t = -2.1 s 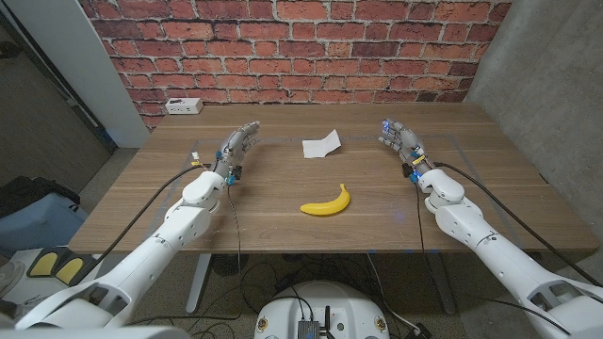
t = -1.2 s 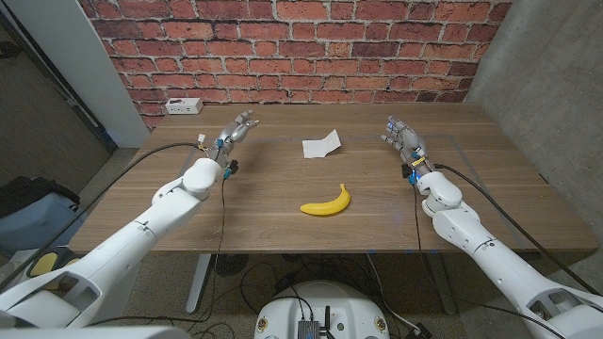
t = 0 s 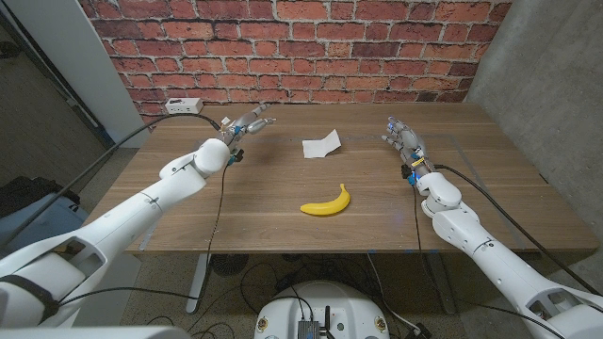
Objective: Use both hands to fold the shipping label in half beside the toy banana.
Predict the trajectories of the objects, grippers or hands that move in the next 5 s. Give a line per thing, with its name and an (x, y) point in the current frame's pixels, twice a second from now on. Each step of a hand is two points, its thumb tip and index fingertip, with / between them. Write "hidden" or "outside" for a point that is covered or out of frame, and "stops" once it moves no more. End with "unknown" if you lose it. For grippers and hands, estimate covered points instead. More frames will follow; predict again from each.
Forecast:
left robot hand: (275, 120)/(268, 105) (283, 124)/(277, 109) (289, 127)/(284, 113) (294, 131)/(289, 117) (300, 136)/(295, 121) (303, 139)/(300, 125) (307, 145)/(305, 131) (309, 151)/(309, 138) (310, 155)/(311, 143) (311, 157)/(313, 147) (311, 157)/(314, 149)
right robot hand: (394, 126)/(390, 119) (393, 124)/(389, 116) (390, 121)/(386, 112) (385, 117)/(382, 109) (381, 114)/(378, 105) (376, 113)/(372, 104) (372, 113)/(368, 104) (369, 115)/(366, 105) (364, 115)/(361, 106) (361, 116)/(357, 108) (359, 118)/(355, 110)

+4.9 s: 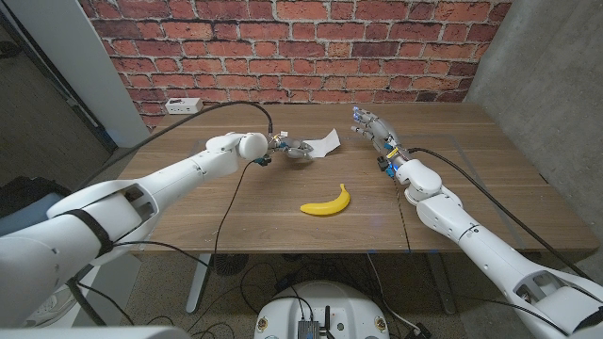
left robot hand: (311, 157)/(314, 149) (311, 157)/(314, 149) (312, 157)/(315, 149) (313, 157)/(316, 148) (315, 158)/(318, 148) (317, 161)/(321, 149) (320, 163)/(324, 150) stops
right robot hand: (360, 118)/(355, 109) (357, 119)/(352, 113) (353, 121)/(350, 118) (350, 122)/(347, 122) (346, 125)/(342, 130) (345, 125)/(341, 135) (344, 124)/(339, 139) (343, 126)/(339, 142) (343, 129)/(339, 145) (339, 130)/(337, 142) (337, 130)/(334, 143)

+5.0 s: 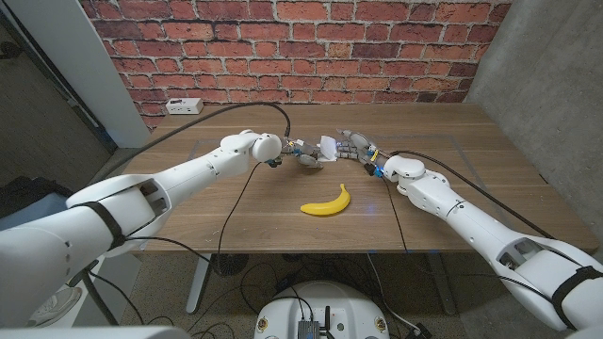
left robot hand: (322, 167)/(326, 153) (323, 167)/(327, 153) (323, 167)/(327, 153) (322, 166)/(326, 153) (319, 161)/(322, 150) (316, 156)/(317, 147) (315, 154)/(315, 146) (316, 158)/(317, 149) (316, 162)/(318, 153) (318, 167)/(321, 156) (322, 172)/(324, 159)
right robot hand: (337, 130)/(334, 143) (330, 130)/(331, 139) (325, 128)/(327, 139) (318, 130)/(323, 143) (317, 132)/(322, 145) (315, 134)/(321, 147) (314, 136)/(321, 148) stops

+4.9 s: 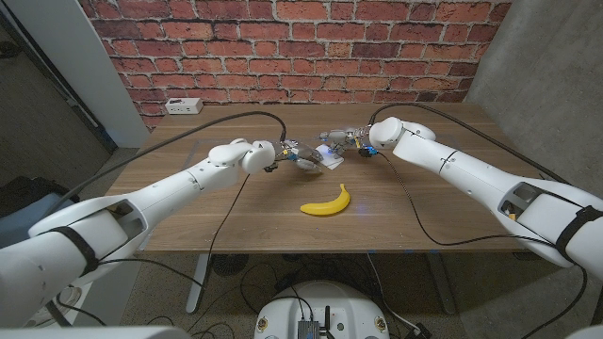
robot's left hand: (321, 163) (324, 165) (326, 169) (330, 170) (329, 174) stops

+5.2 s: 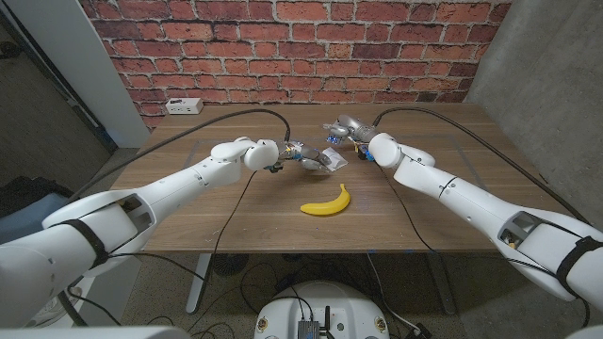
right robot hand: (323, 126)/(328, 139) (327, 130)/(333, 145) (325, 137)/(335, 153) (325, 139)/(336, 156) (325, 136)/(335, 153) (326, 124)/(328, 142) (323, 122)/(329, 142) (323, 127)/(328, 148) (322, 132)/(326, 150) stops

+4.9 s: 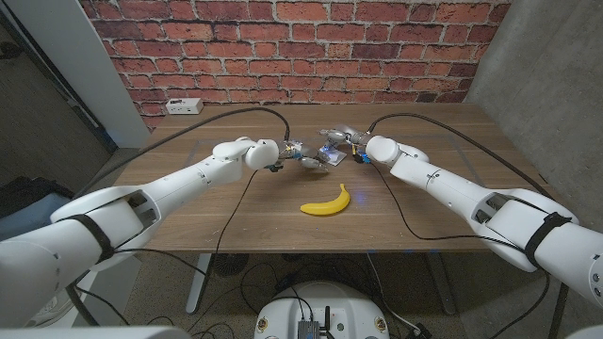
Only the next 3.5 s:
left robot hand: (329, 171)/(323, 156) (322, 167)/(320, 157) (318, 150)/(320, 143) (316, 142)/(317, 137) (311, 134)/(310, 126) (305, 129)/(302, 118) (298, 127)/(295, 116) (290, 126)/(289, 114)
right robot hand: (319, 132)/(322, 150) (318, 135)/(320, 151) (318, 136)/(321, 150) (318, 130)/(319, 140) (319, 124)/(318, 130) (325, 126)/(320, 120) (330, 124)/(325, 115) (335, 122)/(331, 111)

